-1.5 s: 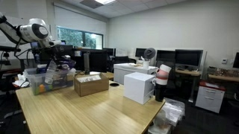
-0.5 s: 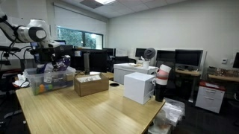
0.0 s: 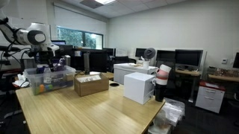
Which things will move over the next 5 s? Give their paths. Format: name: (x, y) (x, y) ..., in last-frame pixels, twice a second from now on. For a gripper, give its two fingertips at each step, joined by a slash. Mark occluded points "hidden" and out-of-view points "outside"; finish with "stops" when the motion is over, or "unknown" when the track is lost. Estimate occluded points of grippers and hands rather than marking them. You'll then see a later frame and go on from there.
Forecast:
purple and clear plastic bag: (55, 71) (53, 71) (52, 72) (52, 72) (51, 72) (52, 72) (53, 71) (54, 71) (56, 71) (58, 70) (59, 70)
gripper: (53, 71)/(53, 71) (52, 73)/(52, 73) (50, 75)/(49, 75) (49, 75)/(49, 75) (49, 76)/(49, 76) (51, 75)/(50, 75) (56, 72)/(53, 71) (59, 69)/(55, 69) (61, 68)/(57, 67) (64, 66)/(61, 66) (65, 66)/(64, 65)

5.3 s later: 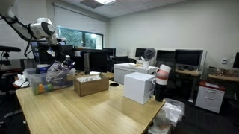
purple and clear plastic bag: (59, 70) (59, 70) (59, 72) (58, 74) (57, 76) (55, 77) (53, 78) stops
gripper: (66, 65)/(66, 65) (67, 64)/(67, 64) (66, 66)/(65, 66) (64, 70)/(64, 70) (62, 75)/(62, 75) (59, 77)/(59, 77) (57, 78)/(57, 77) (56, 78)/(56, 78) (56, 77)/(56, 77) (58, 73)/(57, 73) (60, 69)/(59, 69)

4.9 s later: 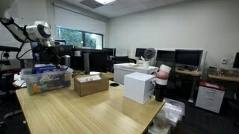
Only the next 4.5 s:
gripper: (59, 69)/(59, 69) (63, 67)/(62, 67) (69, 65)/(65, 66) (74, 62)/(68, 65) (80, 58)/(72, 60) (83, 57)/(75, 57) (86, 56)/(77, 57) stops

